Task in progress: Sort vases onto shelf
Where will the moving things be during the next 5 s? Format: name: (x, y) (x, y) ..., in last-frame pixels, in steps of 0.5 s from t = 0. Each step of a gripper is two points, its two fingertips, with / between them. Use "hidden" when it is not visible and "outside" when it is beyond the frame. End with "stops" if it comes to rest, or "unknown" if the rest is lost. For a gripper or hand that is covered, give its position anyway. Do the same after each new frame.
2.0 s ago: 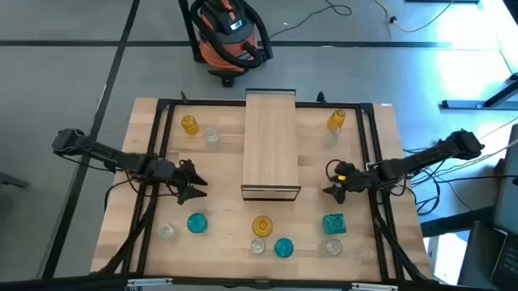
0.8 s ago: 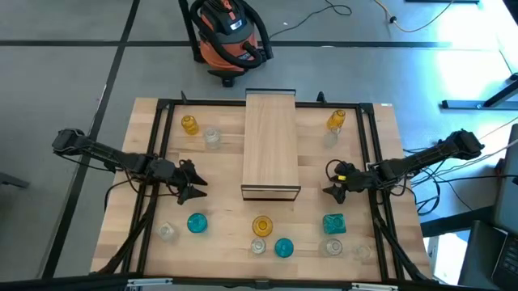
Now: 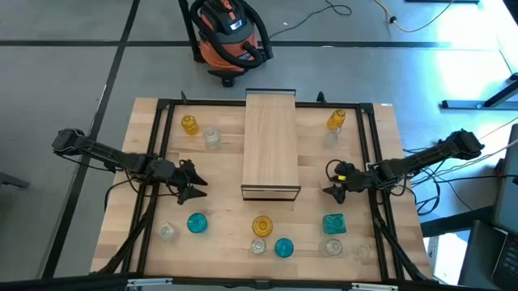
robot's left gripper: (208, 186)/(207, 195) (208, 186)/(207, 195) (208, 186)/(207, 195) (210, 181)/(211, 188) (212, 174)/(214, 172) (210, 152)/(209, 148) (202, 138)/(202, 137) (198, 134)/(200, 134) (196, 131)/(199, 131) (202, 131)/(210, 141) (201, 130)/(212, 138)
robot's right gripper: (324, 190)/(330, 180) (324, 190)/(330, 180) (324, 190)/(330, 180) (323, 186)/(329, 176) (313, 182)/(318, 177) (319, 154)/(317, 154) (339, 128)/(336, 133) (339, 129)/(337, 134) (334, 132)/(331, 136) stops

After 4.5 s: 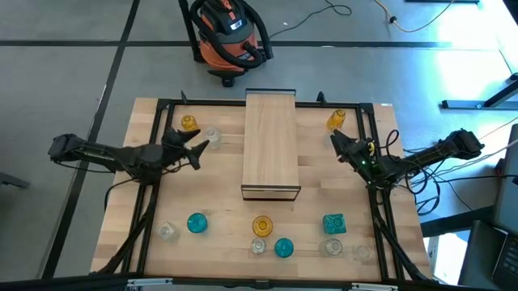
clear ribbed glass vase: (212, 138) (212, 138) (212, 138) (212, 138) (212, 138) (213, 136) (222, 120) (231, 105) hidden hidden hidden
robot's left gripper: (202, 131)/(210, 141) (201, 130)/(212, 138) (207, 129)/(217, 135) (207, 127)/(217, 133) (211, 128)/(220, 134) (213, 130)/(220, 134) (224, 108)/(232, 114) (258, 93)/(265, 102) (284, 89)/(290, 96) (273, 87)/(279, 93) (272, 86)/(280, 94)

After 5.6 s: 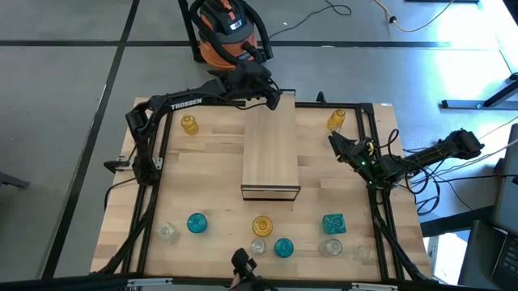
short amber glass vase: (189, 124) (189, 124) (189, 124) (189, 124) (189, 125) (190, 128) (207, 132) (251, 128) (260, 119) (259, 112) (256, 117)
robot's left gripper: (273, 82)/(282, 91) (222, 83)/(233, 93) (196, 117)/(205, 121) (188, 116)/(198, 120) (188, 118)/(197, 123) (191, 125)/(194, 126) (206, 128)/(206, 129) (247, 126)/(247, 128) (257, 122)/(257, 123) (253, 116)/(254, 118) (253, 118)/(254, 121)

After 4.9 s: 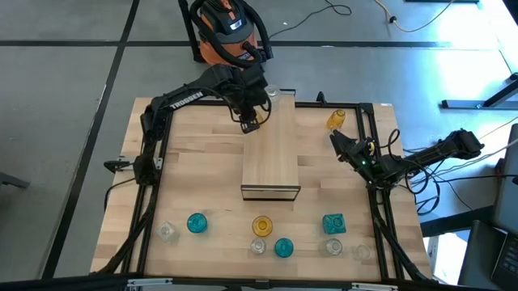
robot's left gripper: (252, 118)/(253, 121) (255, 116)/(257, 122) (257, 115)/(259, 121) (240, 103)/(243, 110) (215, 93)/(217, 101) (214, 104)/(217, 111) (219, 113)/(221, 120) (212, 110)/(214, 117) stops
robot's right gripper: (334, 132)/(331, 136) (334, 132)/(331, 136) (334, 132)/(331, 136) (332, 134)/(329, 137) (349, 102)/(364, 100) (338, 105)/(348, 105) (339, 107)/(349, 107) (338, 110)/(347, 111) (335, 109)/(344, 111) stops

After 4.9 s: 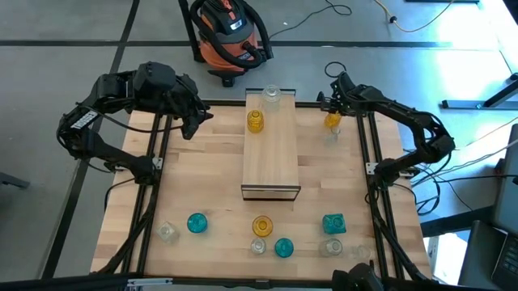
tapered amber glass vase: (333, 119) (333, 119) (328, 114) (303, 113) (281, 113) (273, 118) stops
robot's left gripper: (211, 109)/(213, 116) (211, 109)/(213, 116) (210, 107)/(213, 114) (210, 106)/(213, 113) (210, 107)/(213, 114) (210, 107)/(213, 114) (210, 107)/(213, 114) (210, 107)/(213, 114) (209, 108)/(212, 115) (211, 118)/(214, 125) (217, 119)/(219, 126)
robot's right gripper: (333, 110)/(342, 111) (335, 110)/(340, 111) (329, 105)/(333, 104) (298, 102)/(303, 99) (277, 116)/(281, 112) (271, 116)/(274, 113) (270, 116)/(276, 109) (267, 113)/(274, 107) (297, 103)/(306, 96) (322, 128)/(331, 126) (332, 129)/(342, 128)

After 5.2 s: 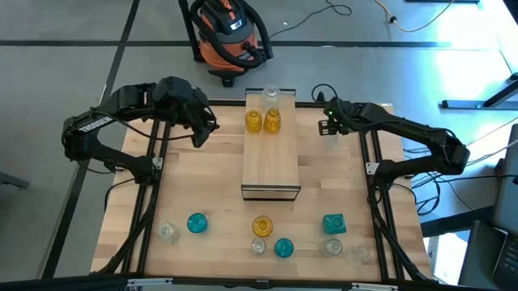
clear narrow-neck vase: (331, 137) (331, 137) (331, 137) (330, 136) (329, 136) (328, 135) (328, 133) (328, 130) (324, 127) (323, 115) (322, 100)
robot's right gripper: (332, 128)/(341, 127) (330, 132)/(339, 131) (331, 132)/(335, 132) (331, 131)/(332, 131) (330, 133)/(331, 132) (330, 133)/(331, 133) (326, 133)/(334, 132) (327, 128)/(336, 127) (323, 128)/(330, 128) (323, 116)/(328, 115) (314, 89)/(320, 87)

